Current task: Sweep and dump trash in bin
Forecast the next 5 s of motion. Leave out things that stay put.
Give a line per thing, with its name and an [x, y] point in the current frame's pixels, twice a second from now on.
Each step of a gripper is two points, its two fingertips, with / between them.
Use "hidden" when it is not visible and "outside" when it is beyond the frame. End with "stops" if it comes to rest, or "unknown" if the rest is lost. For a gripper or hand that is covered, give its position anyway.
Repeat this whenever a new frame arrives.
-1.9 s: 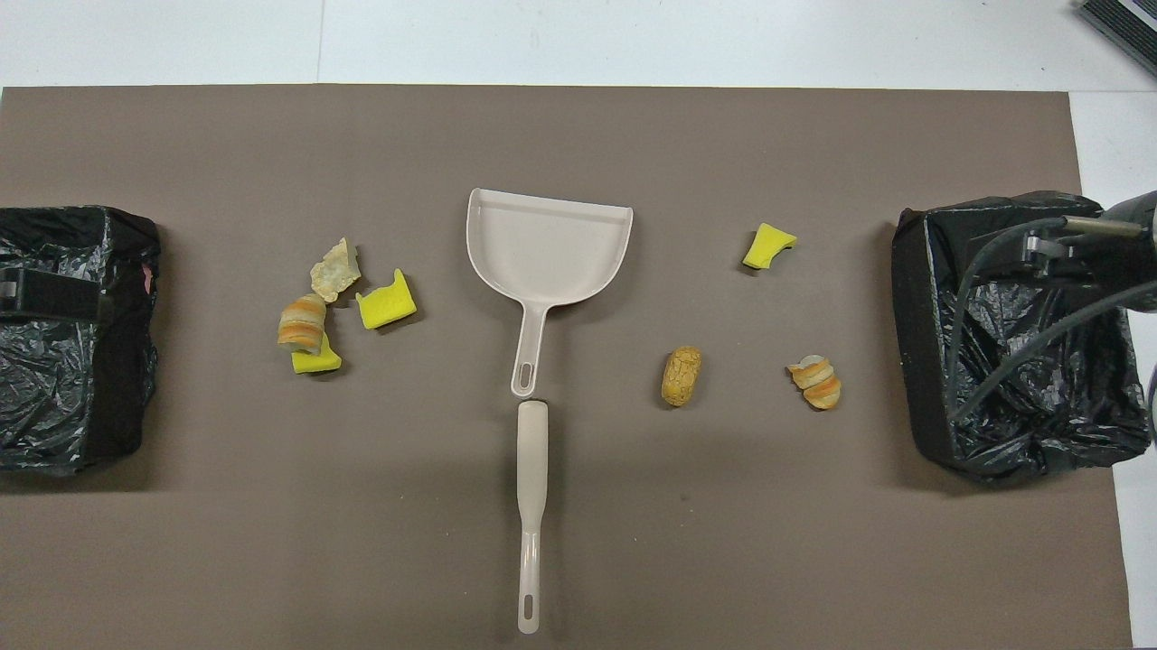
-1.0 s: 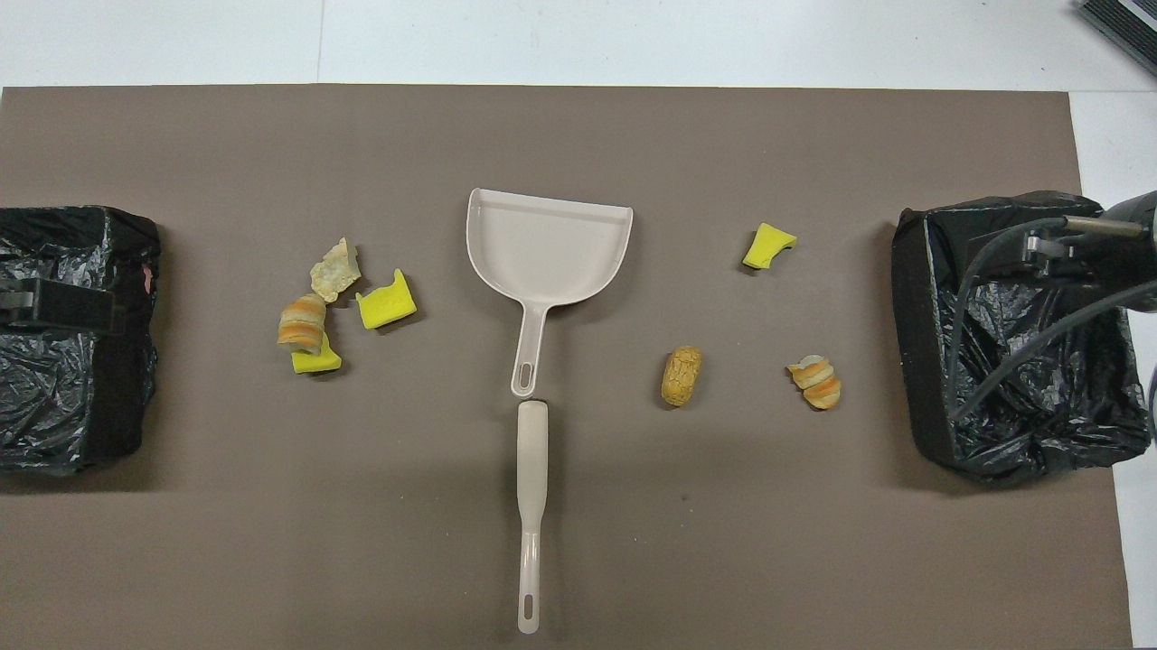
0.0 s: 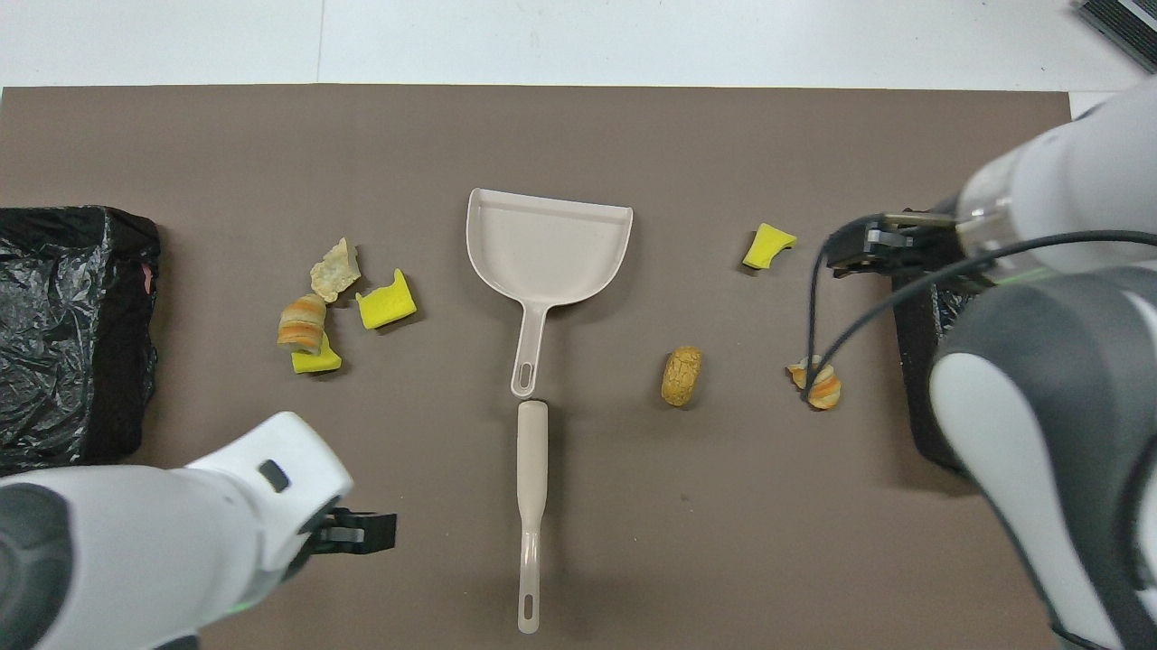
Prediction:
beige dustpan: [548, 271] [548, 271] [548, 271] [549, 270] [552, 268] [553, 266] [548, 273] [558, 294] [571, 317] [587, 333] [585, 335]
beige hand brush: [532, 511] [532, 511] hidden hidden hidden [481, 544] [387, 511] [245, 431] [195, 392] [254, 397] [343, 393]
large yellow sponge piece: [387, 303] [387, 303] [387, 303] [387, 303] [387, 303] [387, 303] [387, 303] [387, 303] [387, 303] [387, 303] [428, 296]
flat yellow sponge piece: [316, 356] [316, 356] [316, 356] [316, 356] [316, 356] [316, 356] [316, 356] [316, 356] [316, 356] [318, 356] [384, 349]
striped croissant piece: [302, 323] [302, 323] [302, 323] [302, 323] [302, 323] [302, 323] [302, 323] [302, 323] [302, 323] [305, 323] [376, 316]
robot's left gripper: [363, 520]/[268, 517] [484, 556]/[405, 554] [541, 561]/[471, 557] [547, 567]/[490, 565] [522, 575]/[502, 574] [490, 593]/[469, 591] [386, 597]/[363, 595] [239, 520]/[215, 523] [195, 439]/[172, 447] [273, 456]/[252, 463] [352, 450]/[332, 454]
robot's right gripper: [939, 279]/[844, 267] [700, 283]/[626, 266] [580, 321]/[515, 303] [560, 327]/[503, 314] [544, 322]/[515, 315] [550, 314]/[528, 309] [569, 325]/[547, 329] [611, 310]/[597, 328] [631, 306]/[630, 328] [650, 312]/[651, 335] [646, 314]/[647, 336]

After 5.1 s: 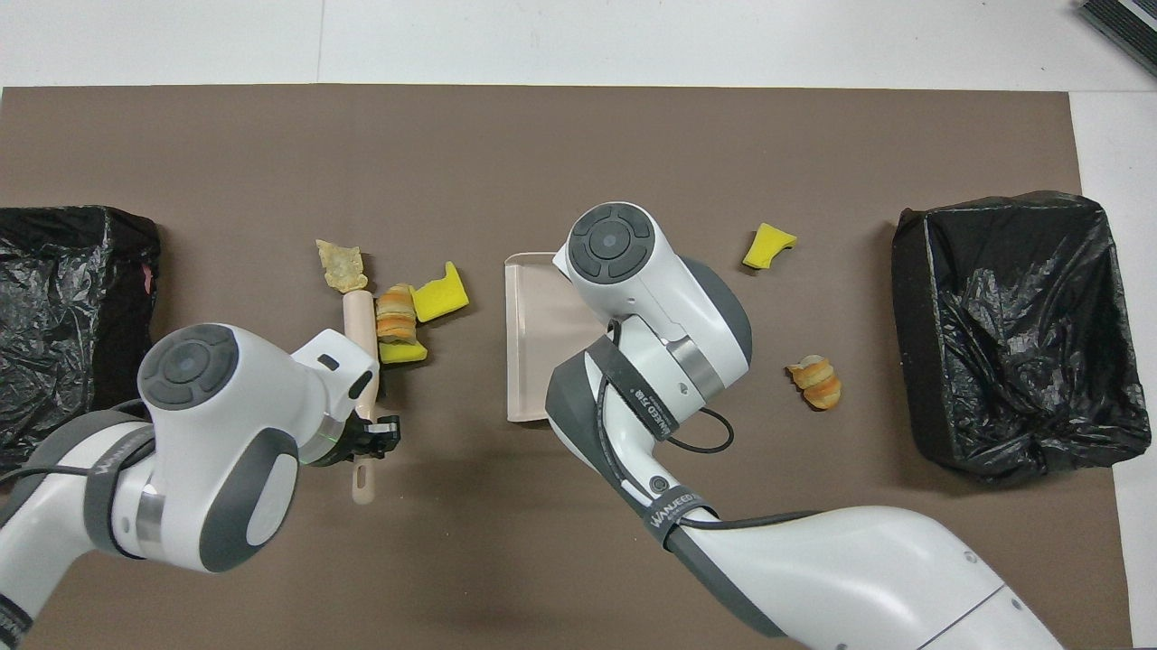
beige hand brush: [362, 392] [464, 415] [487, 409] [377, 343] [260, 270] [309, 286] [443, 346] [526, 399] [519, 388] [451, 366] [351, 358]
large yellow sponge piece: [439, 294] [530, 291] [551, 289] [552, 292] [553, 296] [555, 300] [557, 304] [575, 314] stops
flat yellow sponge piece: [401, 347] [506, 361] [557, 352] [554, 364] [555, 367] [557, 370] [559, 372] hidden [582, 385] stops
striped croissant piece: [394, 314] [497, 330] [551, 331] [543, 344] [546, 347] [548, 350] [550, 354] [580, 372] stops
croissant piece with pale underside: [342, 265] [342, 265] [342, 265] [342, 265] [342, 266] [352, 274] [479, 336] [551, 367] [546, 368] [517, 368] [484, 376]
robot's left gripper: [377, 448]/[358, 452] [474, 470]/[454, 473] [528, 481]/[509, 485] [376, 399]/[353, 402] [263, 328]/[242, 329] [310, 344]/[290, 344] [445, 406]/[426, 406] [537, 459]/[517, 460] [530, 451]/[510, 452] [469, 434]/[447, 436] [350, 414]/[327, 417]
robot's right gripper: [646, 317]/[647, 338] [646, 322]/[646, 344] [646, 323]/[646, 345] [646, 325]/[646, 347] [648, 329]/[648, 351] [650, 332]/[651, 354] stops

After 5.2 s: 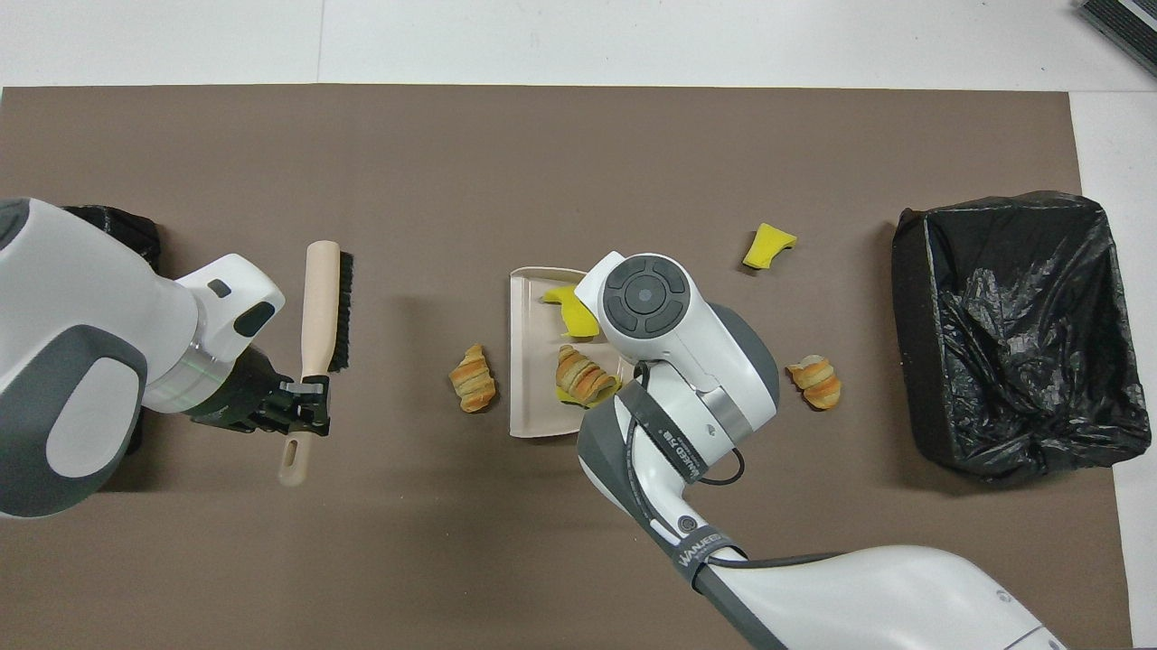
beige dustpan: [588, 352] [584, 361] [593, 377] [593, 377] [605, 366] [677, 325] [813, 319] [999, 336] [1106, 351] [1143, 340] [1132, 321]
beige hand brush: [315, 356] [373, 435] [442, 475] [465, 489] [440, 481] [425, 463] [493, 492] [503, 495] stops
large yellow sponge piece: [575, 312] [566, 321] [562, 337] [562, 338] [584, 326] [663, 277] [799, 266] [984, 284] [1102, 297] [1137, 284] [1110, 273]
flat yellow sponge piece: [584, 388] [579, 397] [582, 413] [585, 413] [599, 402] [677, 368] [814, 370] [1002, 390] [1114, 403] [1140, 396] [1080, 393]
striped croissant piece: [584, 376] [579, 384] [578, 400] [582, 401] [597, 389] [673, 353] [814, 351] [1006, 370] [1117, 377] [1143, 367] [1075, 372]
croissant piece with pale underside: [472, 379] [472, 379] [494, 377] [541, 394] [556, 380] [622, 332] [754, 328] [941, 347] [1060, 360] [1096, 348] [1037, 344]
robot's left gripper: [324, 421]/[302, 424] [375, 499]/[355, 499] [434, 538]/[414, 535] [450, 553]/[432, 546] [424, 547]/[405, 541] [432, 524]/[410, 526] [507, 557]/[487, 560] [520, 552]/[500, 555] [527, 554]/[493, 559] [503, 488]/[434, 502] [392, 420]/[317, 422]
robot's right gripper: [656, 337]/[657, 359] [649, 344]/[651, 366] [654, 357]/[657, 379] [655, 356]/[658, 378] [667, 346]/[669, 369] [756, 308]/[756, 334] [893, 304]/[892, 331] [1088, 323]/[1090, 351] outside outside outside

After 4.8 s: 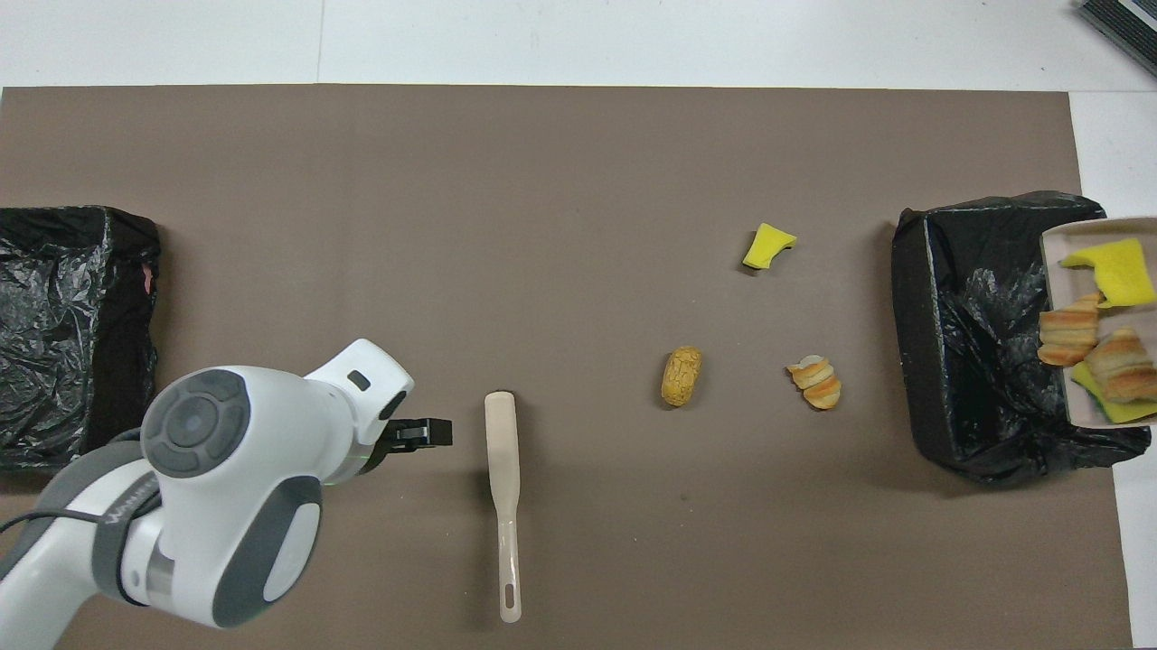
beige dustpan: [1132, 323] [1132, 317] [1145, 309] [1149, 304] [1150, 316] [1142, 307] [1078, 256] [922, 222] [738, 199] [611, 214] [543, 258]
large yellow sponge piece: [1115, 271] [1100, 277] [1118, 274] [1123, 271] [1060, 299] [1044, 303] hidden hidden [1045, 302] stops
flat yellow sponge piece: [1119, 388] [1014, 402] [996, 404] stops
striped croissant piece: [1124, 367] [993, 380] [971, 383] stops
croissant piece with pale underside: [1068, 330] [983, 366] [969, 372] stops
robot's left gripper: [441, 437]/[370, 445] [309, 404]/[226, 403] [238, 384]/[141, 380] [134, 341]/[22, 347] [130, 340]/[18, 346] [132, 340]/[20, 346] [132, 340]/[21, 346] [132, 340]/[21, 346] [132, 341]/[21, 347] [139, 345]/[28, 349] [141, 345]/[30, 349]
robot's right gripper: outside outside outside outside outside outside outside [1009, 215]/[997, 244] [767, 264]/[744, 282] [625, 302]/[600, 306] [554, 326]/[530, 325]

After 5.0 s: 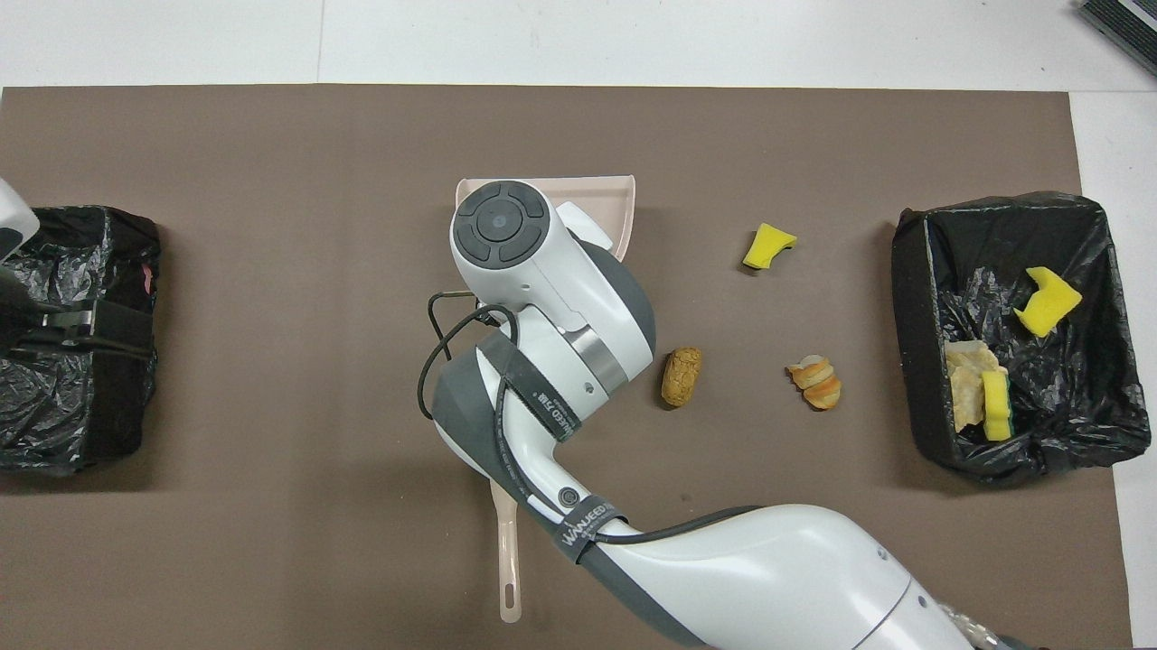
beige dustpan: [546, 256] [511, 281] stops
beige hand brush: [506, 502] [506, 502] [506, 502] hidden [507, 502] [509, 502] [530, 489] [640, 458] [776, 429] [848, 426] [817, 415]
robot's left gripper: [141, 345]/[31, 349] [141, 345]/[30, 349] [141, 345]/[30, 349] [141, 345]/[30, 349] [141, 345]/[30, 349] [141, 345]/[30, 349] [141, 345]/[30, 350] [154, 338]/[46, 342] [285, 333]/[189, 327] [459, 328]/[383, 319] [525, 349]/[458, 342]
robot's right gripper: [557, 325]/[533, 325] [518, 343]/[495, 342] [523, 337]/[475, 333] [518, 452]/[464, 449] [533, 541]/[482, 541] [531, 570]/[497, 570] [514, 564]/[494, 563] [641, 532]/[620, 526] [773, 494]/[752, 486] [857, 487]/[837, 479] [818, 475]/[798, 469]

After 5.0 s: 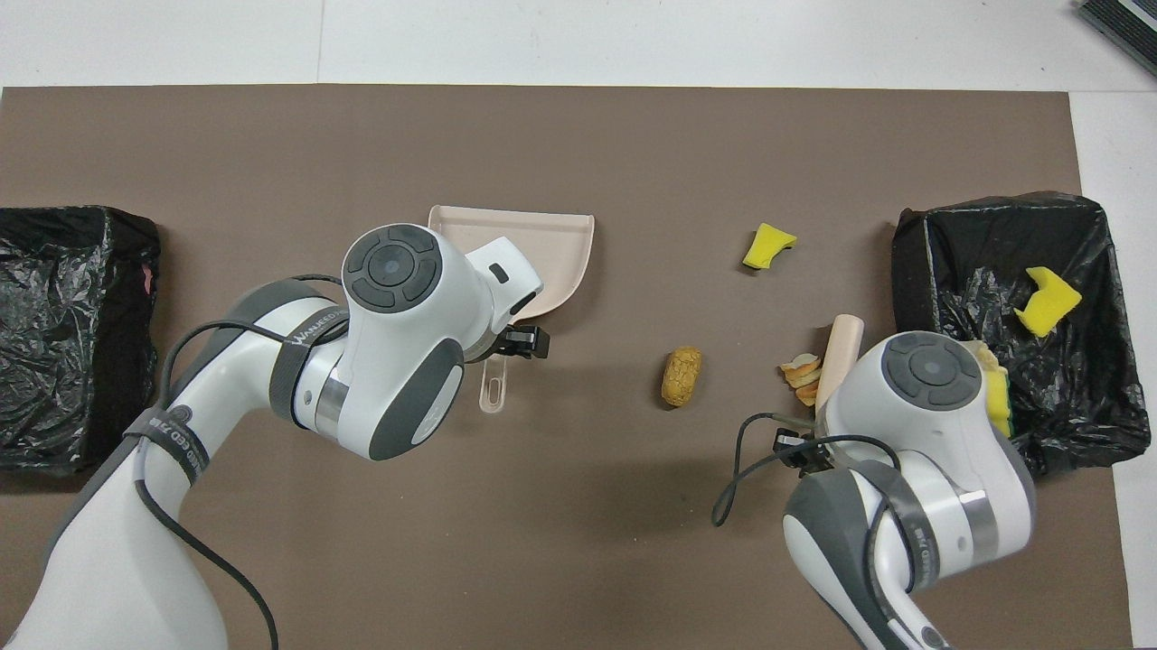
beige dustpan: [510, 287] [510, 287] [510, 287] [500, 288] [460, 286] [439, 324] [447, 351] [459, 363] stops
beige hand brush: [826, 417] [711, 396] [745, 332] [824, 260] [825, 249] [773, 320] [729, 369] [698, 390] [655, 382] [551, 403] [530, 435]
small yellow sponge piece: [768, 246] [768, 246] [768, 246] [768, 246] [760, 254] [719, 294] [685, 322] [666, 334] [635, 324] [539, 330] [488, 358]
oval golden bread roll: [682, 376] [662, 379] [662, 379] [662, 379] [662, 379] [662, 379] [656, 391] [646, 401] [634, 385] hidden [645, 410]
small striped croissant: [804, 379] [688, 354] [682, 352] [682, 352] [682, 352] [682, 352] [674, 361] [659, 370] [615, 361] [517, 367] [452, 401]
robot's left gripper: [525, 348]/[458, 340] [532, 373]/[466, 366] [503, 371]/[479, 368] [486, 374]/[463, 368] [356, 377]/[338, 359] [307, 385]/[298, 361] [343, 397]/[336, 374] [351, 410]/[345, 388] stops
robot's right gripper: [824, 477]/[805, 470] [711, 461]/[692, 457] [761, 400]/[740, 399] [858, 317]/[838, 321] [857, 297]/[839, 301] [811, 374]/[793, 380] [752, 435]/[733, 439] [713, 461]/[695, 460] [647, 444]/[630, 438] [536, 483]/[518, 478] [543, 518]/[522, 516]

